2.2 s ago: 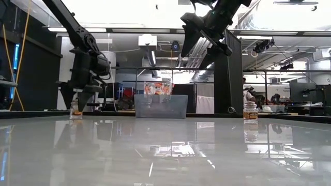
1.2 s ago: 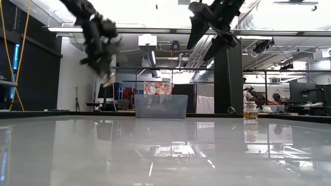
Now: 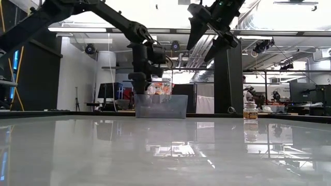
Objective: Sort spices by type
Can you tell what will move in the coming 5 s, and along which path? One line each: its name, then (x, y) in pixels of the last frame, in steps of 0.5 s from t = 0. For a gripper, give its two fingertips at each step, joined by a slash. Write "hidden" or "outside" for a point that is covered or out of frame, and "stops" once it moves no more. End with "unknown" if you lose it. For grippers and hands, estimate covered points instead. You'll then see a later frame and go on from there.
small glass spice jar with orange label: (146, 100) (145, 105) (146, 106) (147, 107) (145, 107) (144, 107) stops
robot's left gripper: (143, 100)/(141, 100) (143, 100)/(141, 101) (155, 89)/(154, 90) (161, 103)/(161, 104) (156, 105)/(156, 105) (149, 101)/(149, 101) (137, 97)/(137, 97) (140, 98)/(140, 98) (142, 99)/(142, 99) (139, 99)/(139, 99) (138, 99)/(138, 99)

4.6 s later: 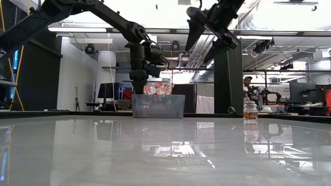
glass spice jar with yellow label: (250, 111) (250, 111) (250, 111) (250, 111) (250, 111) (250, 111) (252, 111) (216, 77) (176, 83) (164, 98) (160, 107)
robot's left gripper: (139, 99)/(139, 99) (139, 99)/(139, 99) (140, 96)/(140, 96) (153, 58)/(153, 58) (151, 17)/(151, 17) (135, 28)/(135, 28) (135, 27)/(135, 27) (128, 29)/(128, 29) (129, 33)/(129, 33) stops
robot's right gripper: (187, 52)/(204, 63) (187, 52)/(204, 63) (188, 52)/(205, 62) (236, 79)/(257, 79) (243, 102)/(265, 102) (241, 109)/(263, 110) (245, 111)/(260, 111) (220, 83)/(230, 85) (172, 72)/(178, 74) (158, 97)/(165, 98) (157, 98)/(166, 100)

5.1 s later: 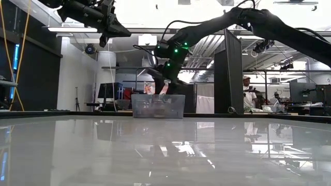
small glass spice jar with orange label: (142, 107) (142, 107) (142, 107) (139, 107) (138, 107) (138, 107) (137, 107) (134, 107) stops
glass spice jar with yellow label: (159, 108) (158, 108) (158, 108) (146, 108) (145, 108) (145, 108) (144, 108) (142, 108) stops
translucent gray plastic bin: (158, 106) (158, 106) (158, 106) (157, 106) (157, 106) (157, 106) (156, 106) (152, 106) stops
robot's left gripper: (130, 35)/(130, 35) (130, 36)/(130, 36) (129, 38)/(129, 38) (129, 38)/(129, 38) (129, 37)/(129, 37) (129, 38)/(129, 38) (129, 38)/(129, 38) (129, 38)/(129, 38) (122, 51)/(122, 51) (104, 95)/(104, 95) (116, 105)/(116, 105)
robot's right gripper: (156, 97)/(165, 100) (167, 90)/(170, 91) (166, 104)/(166, 104) (154, 105)/(154, 105) (154, 92)/(154, 92) (145, 100)/(145, 100) (142, 101)/(142, 101) (136, 100)/(136, 100) (140, 92)/(140, 92) (140, 96)/(140, 96) (141, 97)/(141, 97)

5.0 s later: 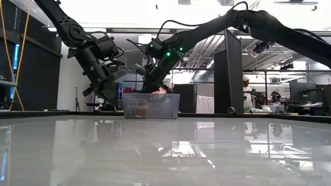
robot's left gripper: (116, 105)/(116, 105) (116, 103)/(116, 103) (112, 76)/(112, 76) (111, 45)/(111, 45) (133, 22)/(133, 22) (159, 7)/(159, 7) (146, 22)/(146, 22) (146, 24)/(146, 24) (146, 24)/(146, 24) (121, 3)/(121, 3) outside
robot's right gripper: (141, 97)/(141, 97) (159, 81)/(159, 81) (181, 63)/(181, 63) (217, 47)/(217, 47) outside outside outside outside outside outside (186, 51)/(184, 50)

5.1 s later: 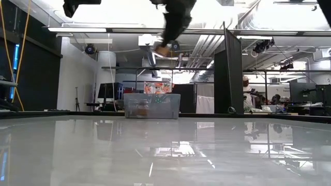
glass jar of brown spice: (163, 49) (157, 75) (156, 98) (157, 102) (160, 107) (160, 108) (161, 108) (159, 108) (155, 108) (152, 108) (150, 108)
robot's left gripper: (101, 3)/(101, 3) (109, 21)/(109, 21) (116, 32)/(116, 32) (117, 33)/(117, 33) (116, 36)/(116, 36) (113, 39)/(113, 39) (112, 41)/(112, 41) stops
robot's right gripper: (169, 49)/(170, 49) (153, 76)/(158, 77) (154, 99)/(160, 100) (150, 99)/(159, 101) (146, 94)/(155, 97) (169, 92)/(170, 92) (171, 108)/(171, 108) (160, 110)/(160, 110) (153, 105)/(153, 105) (157, 102)/(157, 102) (155, 108)/(155, 108)

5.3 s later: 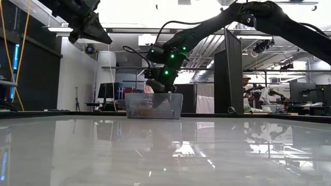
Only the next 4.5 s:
robot's left gripper: (111, 42)/(111, 42) (111, 42)/(111, 42) (111, 43)/(111, 43) (110, 43)/(110, 43) (110, 43)/(110, 43) (110, 43)/(110, 43) (134, 34)/(134, 34) (129, 28)/(129, 28) (114, 37)/(114, 37) (104, 41)/(104, 41)
robot's right gripper: (154, 108)/(154, 108) (155, 98)/(155, 98) (148, 98)/(148, 98) (142, 98)/(142, 98) (145, 99)/(145, 99) (144, 92)/(144, 92) (168, 84)/(168, 84) (186, 51)/(186, 51) (230, 38)/(230, 38) (250, 30)/(250, 30)

